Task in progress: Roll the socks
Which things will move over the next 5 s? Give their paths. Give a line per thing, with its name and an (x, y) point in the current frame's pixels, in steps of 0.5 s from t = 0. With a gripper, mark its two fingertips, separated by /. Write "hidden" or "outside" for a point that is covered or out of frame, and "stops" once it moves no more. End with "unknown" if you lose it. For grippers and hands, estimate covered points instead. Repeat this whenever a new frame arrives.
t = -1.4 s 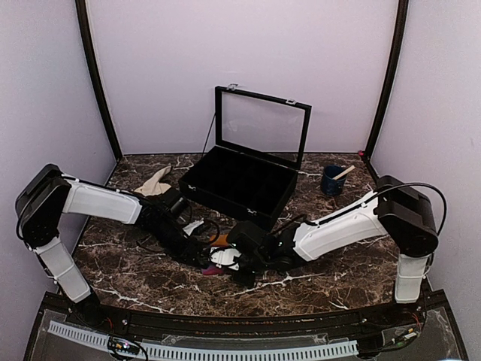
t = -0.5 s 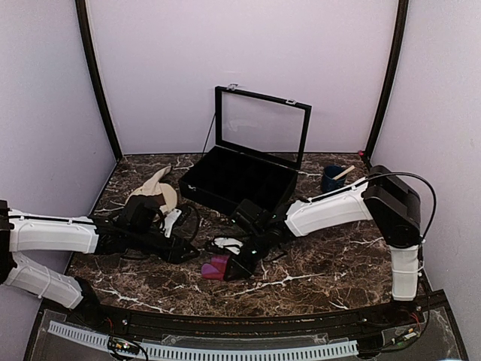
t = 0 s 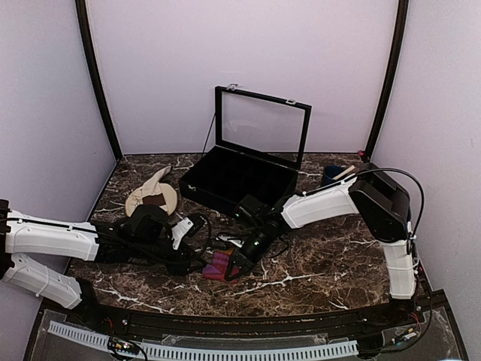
pink, purple and orange striped sock: (221, 265) (225, 268) (228, 270) (232, 272) (234, 272) (237, 272) (239, 270) (239, 269) (238, 267) stops
robot's left gripper: (199, 257)/(206, 265) (215, 266)/(221, 279) (218, 275)/(222, 289) (220, 276)/(221, 285) (224, 282)/(225, 286) (228, 288)/(228, 290) (228, 283)/(229, 285) (229, 282)/(229, 283) stops
robot's right gripper: (227, 280)/(227, 279) (231, 282)/(232, 282) (235, 283)/(236, 283) (237, 282)/(237, 282) (239, 283)/(240, 283) (241, 284)/(245, 282) (246, 277)/(250, 276) (249, 272)/(253, 271) (256, 266)/(260, 265) (267, 258)/(272, 253) (252, 271)/(256, 262)

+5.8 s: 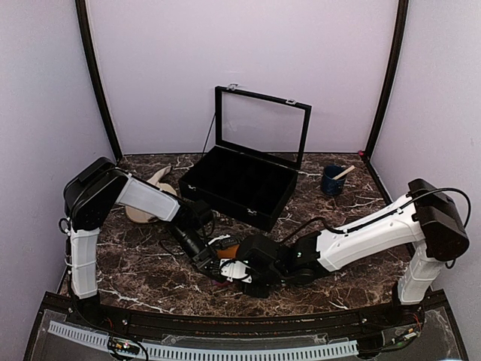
pink, purple and orange striped sock: (230, 265) (228, 265) (226, 265) (224, 266) (222, 267) (222, 268) (221, 274) (222, 278) (224, 278) (226, 278) (229, 279)
robot's left gripper: (221, 281)/(222, 281) (220, 281)/(220, 281) (219, 280)/(219, 280) (217, 280)/(217, 280) (216, 280)/(217, 280) (214, 270)/(217, 269) (206, 261)/(210, 262) (202, 256)/(207, 260) (203, 264)/(208, 270) (212, 277)/(217, 286) (223, 283)/(227, 293)
robot's right gripper: (237, 286)/(239, 273) (237, 288)/(238, 274) (236, 290)/(237, 276) (231, 285)/(231, 276) (229, 279)/(230, 277) (229, 280)/(229, 279) (229, 288)/(230, 287) (231, 290)/(232, 289) (234, 291)/(234, 290) (236, 291)/(236, 290) (239, 292)/(239, 292)

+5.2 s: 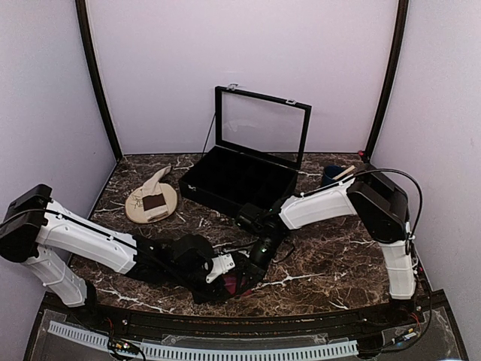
robot's left gripper: (225, 285)/(229, 295) (228, 291)/(230, 296) (229, 291)/(231, 295) (233, 290)/(234, 294) (230, 286)/(232, 289) (231, 285)/(232, 287) (229, 283)/(231, 284) (228, 283)/(230, 284) (227, 285)/(228, 285) stops
robot's right gripper: (240, 292)/(240, 292) (241, 293)/(241, 292) (242, 293)/(243, 291) (252, 284)/(253, 283) (261, 277)/(263, 276) (265, 263)/(267, 260) (262, 267)/(265, 262) (243, 284)/(245, 276) (238, 287)/(240, 274) (240, 289)/(241, 277) (238, 281)/(238, 279)

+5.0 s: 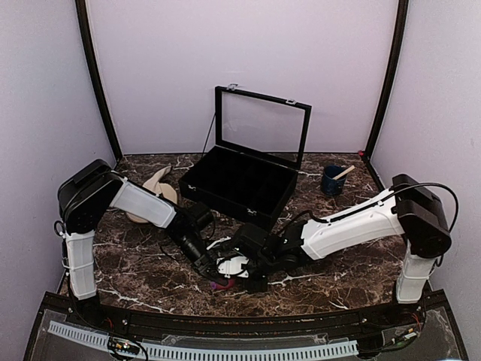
robot's left gripper: (224, 284)/(225, 284) (219, 274)/(223, 275) (201, 263)/(208, 266) (198, 262)/(206, 269) (203, 272)/(211, 281) (213, 273)/(219, 284) (215, 277)/(221, 289) (217, 280)/(222, 292) (223, 284)/(224, 287) stops
robot's right gripper: (238, 281)/(238, 279) (236, 283)/(236, 281) (232, 284)/(232, 282) (230, 284)/(231, 282) (230, 285)/(231, 284) (233, 288)/(233, 287) (233, 288)/(234, 287) (235, 289)/(235, 288) (238, 289)/(239, 288) (238, 288)/(240, 286) (249, 278)/(251, 276)

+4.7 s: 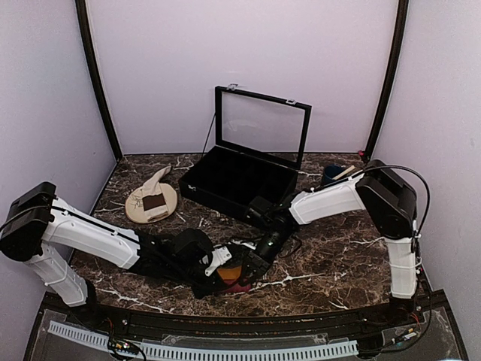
pink, purple and orange striped sock: (233, 281) (233, 281) (232, 281) (232, 281) (232, 284) (230, 285) (229, 286) (227, 288) (223, 288) (217, 286) (216, 285)
robot's left gripper: (223, 285)/(225, 288) (224, 286)/(226, 289) (223, 285)/(225, 287) (222, 286)/(224, 288) (225, 290)/(226, 291) (223, 290)/(224, 291) (222, 291)/(223, 291) (220, 292)/(221, 292) (217, 287)/(220, 289) (200, 272)/(208, 276) (184, 258)/(193, 261)
robot's right gripper: (242, 284)/(244, 282) (249, 274)/(252, 272) (258, 265)/(261, 262) (249, 280)/(251, 272) (239, 284)/(241, 272) (238, 295)/(239, 283) (238, 298)/(238, 287) (236, 299)/(236, 290) (232, 297)/(232, 293) (227, 295)/(227, 291) (222, 294)/(223, 291)

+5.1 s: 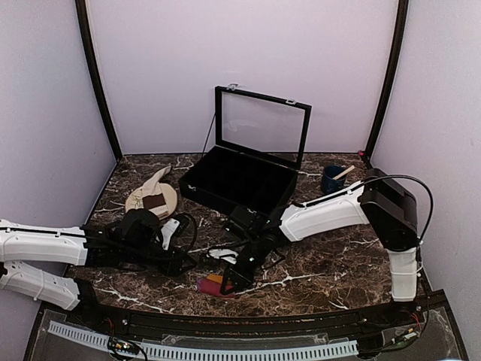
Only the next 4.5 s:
pink, purple and orange striped sock: (216, 285) (217, 285) (220, 285) (221, 285) (223, 286) (225, 285) (232, 283) (236, 282) stops
robot's left gripper: (187, 259)/(196, 265) (191, 265)/(201, 275) (202, 271)/(213, 288) (209, 272)/(217, 291) (215, 279)/(220, 293) (219, 286)/(219, 288) (225, 285)/(226, 287) (230, 285)/(231, 286) (229, 283)/(230, 284) (228, 282)/(229, 283)
robot's right gripper: (224, 292)/(225, 290) (225, 290)/(226, 289) (226, 289)/(227, 288) (229, 288)/(230, 288) (231, 287)/(232, 287) (232, 286)/(233, 286) (238, 283)/(241, 283) (243, 277)/(246, 277) (246, 265)/(250, 265) (256, 259)/(260, 257)

